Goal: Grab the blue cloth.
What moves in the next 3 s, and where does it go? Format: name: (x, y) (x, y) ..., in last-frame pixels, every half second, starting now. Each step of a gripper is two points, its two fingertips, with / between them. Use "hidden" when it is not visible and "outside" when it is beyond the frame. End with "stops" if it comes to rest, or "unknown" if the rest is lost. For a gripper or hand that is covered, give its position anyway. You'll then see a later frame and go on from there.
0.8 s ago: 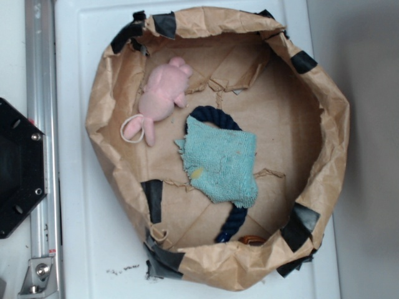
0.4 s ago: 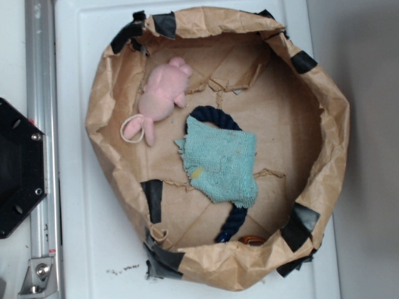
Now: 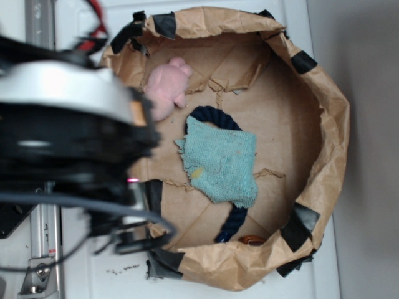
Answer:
light blue cloth: (219, 163) (219, 163) (219, 163) hidden (236, 136) (232, 136) (229, 136)
dark navy rope: (223, 169) (223, 169) (223, 169) (229, 166) (247, 153) (243, 154) (241, 155)
black robot gripper: (128, 109)/(125, 199) (170, 119)/(165, 200) (212, 130)/(206, 201) (225, 143)/(222, 174) (234, 127)/(234, 143) (222, 112)/(222, 134) (215, 103)/(215, 128)

